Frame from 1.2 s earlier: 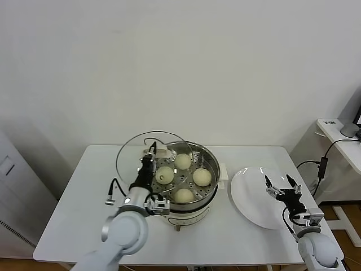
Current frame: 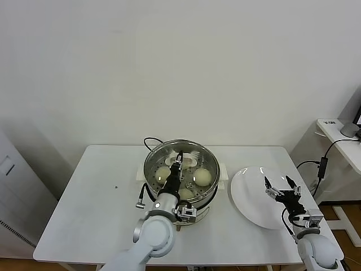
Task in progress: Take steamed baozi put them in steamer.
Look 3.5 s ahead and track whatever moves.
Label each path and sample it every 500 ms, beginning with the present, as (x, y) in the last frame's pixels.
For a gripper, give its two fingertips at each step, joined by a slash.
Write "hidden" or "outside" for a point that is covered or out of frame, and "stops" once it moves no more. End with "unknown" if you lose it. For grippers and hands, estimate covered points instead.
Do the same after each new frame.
robot's left gripper: (180, 151)/(180, 152) (182, 153)/(182, 154) (179, 155)/(179, 157) (175, 152)/(180, 167) (115, 135)/(139, 146) (90, 171)/(112, 173) (95, 184)/(115, 185) (94, 187)/(115, 187)

